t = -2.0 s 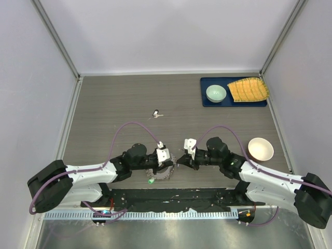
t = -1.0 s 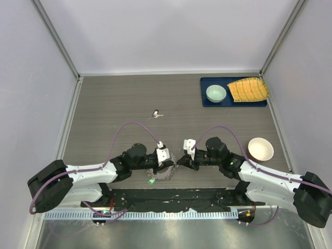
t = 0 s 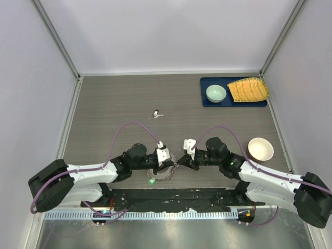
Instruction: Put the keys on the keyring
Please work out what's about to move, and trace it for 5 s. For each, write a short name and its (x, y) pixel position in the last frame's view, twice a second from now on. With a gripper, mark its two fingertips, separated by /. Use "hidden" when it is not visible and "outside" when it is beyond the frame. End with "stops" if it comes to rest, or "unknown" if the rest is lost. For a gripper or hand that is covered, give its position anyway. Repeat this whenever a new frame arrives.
key with blue tag: (177, 165) (177, 165) (178, 165) (178, 166) (177, 166) (178, 163) (181, 157) (183, 152) (183, 151) (184, 149) (188, 147)
robot's left gripper: (174, 164)/(174, 164) (173, 164)/(173, 164) (173, 164)/(173, 164) (173, 164)/(173, 164) (174, 165)/(174, 165) (174, 164)/(174, 164) (174, 160)/(174, 160) (175, 159)/(175, 159) (173, 162)/(174, 163) (176, 155)/(180, 158) (174, 159)/(179, 163)
robot's right gripper: (177, 162)/(177, 162) (177, 162)/(177, 162) (177, 162)/(177, 162) (177, 163)/(177, 163) (177, 163)/(177, 163) (176, 163)/(176, 163) (181, 153)/(181, 153) (184, 148)/(184, 148) (183, 148)/(183, 148) (184, 146)/(184, 146) (190, 141)/(190, 141)

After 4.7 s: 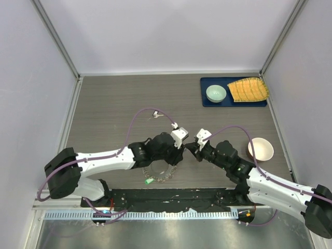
key with blue tag: (185, 148) (191, 145) (191, 145) (191, 145) (191, 145) (190, 146) (190, 147) (190, 147) (191, 147) (193, 146) (195, 145)
robot's left gripper: (178, 154)/(182, 158) (171, 162)/(176, 165) (172, 162)/(176, 165) (173, 163)/(176, 165) (173, 163)/(176, 166) (174, 164)/(176, 166) (171, 163)/(171, 163) (167, 157)/(167, 157) (166, 157)/(170, 160) (172, 149)/(177, 154) (173, 153)/(176, 159)
robot's right gripper: (186, 145)/(186, 145) (192, 141)/(192, 141) (192, 141)/(192, 141) (192, 141)/(192, 141) (192, 142)/(192, 142) (191, 142)/(191, 142) (191, 143)/(191, 143) (191, 143)/(191, 143) (190, 143)/(190, 143) (192, 141)/(192, 141) (197, 140)/(197, 140)

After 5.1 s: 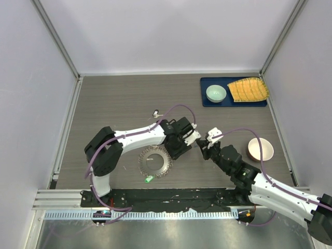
key with blue tag: (196, 145) (199, 143) (203, 141) (202, 141) (201, 142) (201, 143) (195, 147) (191, 150) stops
robot's left gripper: (173, 154)/(176, 159) (173, 156)/(175, 161) (169, 159)/(171, 164) (168, 159)/(171, 163) (167, 158)/(170, 161) (169, 160)/(170, 160) (168, 158)/(168, 158) (171, 154)/(172, 154) (170, 151)/(174, 154) (169, 151)/(171, 152) (168, 152)/(171, 154)
robot's right gripper: (198, 141)/(198, 141) (200, 141)/(200, 141) (204, 137)/(204, 137) (204, 137)/(204, 137) (204, 138)/(204, 138) (203, 138)/(203, 138) (197, 142)/(197, 142) (191, 146)/(191, 146) stops

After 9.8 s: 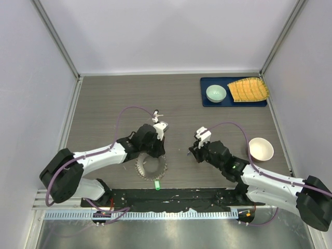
key with blue tag: (189, 153) (186, 150) (180, 140) (178, 136) (178, 136) (177, 136) hidden hidden hidden hidden hidden
robot's left gripper: (164, 152)/(164, 152) (163, 154)/(164, 154) (164, 151)/(164, 151) (163, 151)/(163, 151) (163, 152)/(164, 152) (165, 154)/(165, 154) (165, 154)/(165, 154) (165, 153)/(165, 154) (158, 151)/(160, 154) (163, 156)/(165, 160) (165, 157)/(166, 159)
robot's right gripper: (190, 148)/(190, 148) (188, 147)/(188, 147) (185, 139)/(185, 139) (182, 137)/(183, 136) (174, 145)/(176, 142) (168, 157)/(168, 153) (166, 157)/(166, 156) stops

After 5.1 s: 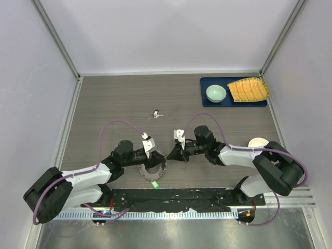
key with blue tag: hidden hidden (178, 136) (179, 137) (179, 137) (179, 136) (180, 138) (175, 148) (173, 163) (173, 167) (172, 167)
robot's left gripper: (165, 158)/(165, 159) (165, 159)/(165, 159) (161, 156)/(161, 156) (161, 155)/(161, 155) (161, 155)/(161, 155) (161, 155)/(161, 155) (161, 155)/(161, 155) (163, 158)/(163, 158) (165, 164)/(165, 164) (167, 167)/(167, 167) (167, 167)/(167, 167)
robot's right gripper: (167, 158)/(167, 158) (167, 158)/(167, 157) (174, 136)/(177, 133) (183, 135)/(186, 134) (182, 136)/(184, 135) (182, 138)/(184, 137) (183, 138)/(183, 138) (176, 145)/(176, 145) (176, 164)/(176, 164) (174, 166)/(174, 166) (174, 166)/(174, 166)

